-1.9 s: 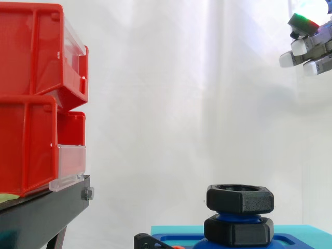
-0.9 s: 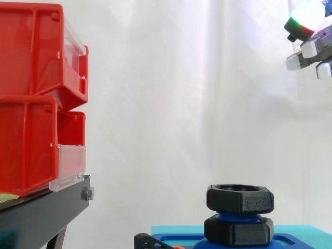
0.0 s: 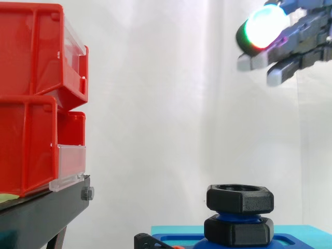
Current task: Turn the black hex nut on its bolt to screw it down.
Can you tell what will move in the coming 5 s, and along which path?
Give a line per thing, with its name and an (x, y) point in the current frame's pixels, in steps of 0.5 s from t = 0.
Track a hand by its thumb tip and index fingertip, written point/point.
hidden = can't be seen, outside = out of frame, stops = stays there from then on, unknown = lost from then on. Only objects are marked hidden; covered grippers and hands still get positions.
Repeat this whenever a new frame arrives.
five-fingered robot hand: (331, 0)/(258, 39) (302, 21)/(225, 66) (271, 41)/(192, 94) (244, 70)/(166, 126) (237, 108)/(160, 160) (246, 141)/(165, 188) (237, 159)/(158, 197) (214, 189)/(138, 219) (214, 193)/(141, 220) (219, 158)/(145, 200) (233, 147)/(160, 192)

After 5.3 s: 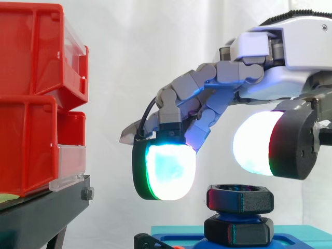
five-fingered robot hand: (243, 144)/(171, 190) (249, 151)/(184, 200) (251, 152)/(193, 201) (250, 152)/(195, 200) (244, 148)/(190, 193) (239, 155)/(185, 198) (242, 155)/(187, 203) (243, 154)/(189, 206) (243, 167)/(190, 217) (245, 171)/(193, 218) (247, 164)/(197, 207)

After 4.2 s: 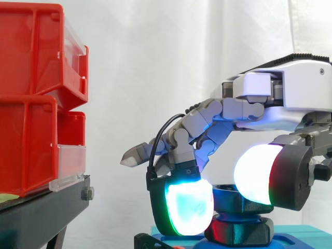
five-fingered robot hand: (243, 174)/(191, 224) (246, 168)/(195, 214) (248, 162)/(198, 203) (244, 154)/(193, 197) (234, 144)/(183, 194) (225, 135)/(173, 192) (239, 147)/(187, 212) (249, 159)/(198, 224) (248, 165)/(201, 220) (247, 153)/(198, 206) (247, 137)/(194, 190)

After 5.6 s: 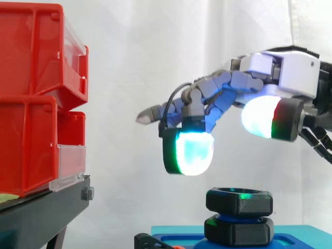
black hex nut: (239, 202) (239, 202) (228, 200) (221, 199) (227, 200) (233, 201) (238, 202) stops
five-fingered robot hand: (250, 116)/(195, 167) (225, 125)/(165, 177) (231, 165)/(169, 217) (236, 193)/(173, 245) (236, 170)/(175, 227) (235, 148)/(177, 208) (235, 133)/(180, 195) (239, 149)/(186, 204) (246, 142)/(191, 199) (255, 121)/(195, 183) (259, 115)/(191, 180)

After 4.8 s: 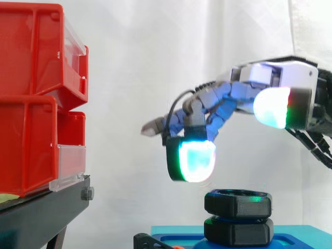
five-fingered robot hand: (261, 107)/(198, 174) (256, 127)/(181, 188) (253, 145)/(169, 200) (257, 156)/(174, 210) (261, 162)/(179, 215) (268, 167)/(186, 224) (266, 165)/(191, 222) (262, 158)/(191, 209) (260, 141)/(191, 190) (255, 110)/(175, 164) (271, 160)/(182, 214)

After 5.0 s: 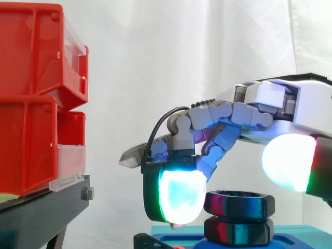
five-fingered robot hand: (271, 160)/(182, 214) (272, 161)/(187, 213) (273, 161)/(191, 212) (273, 158)/(193, 203) (276, 155)/(202, 197) (261, 107)/(184, 151) (254, 107)/(159, 162) (263, 153)/(165, 197) (270, 173)/(180, 206) (273, 179)/(186, 208) (278, 178)/(191, 209)

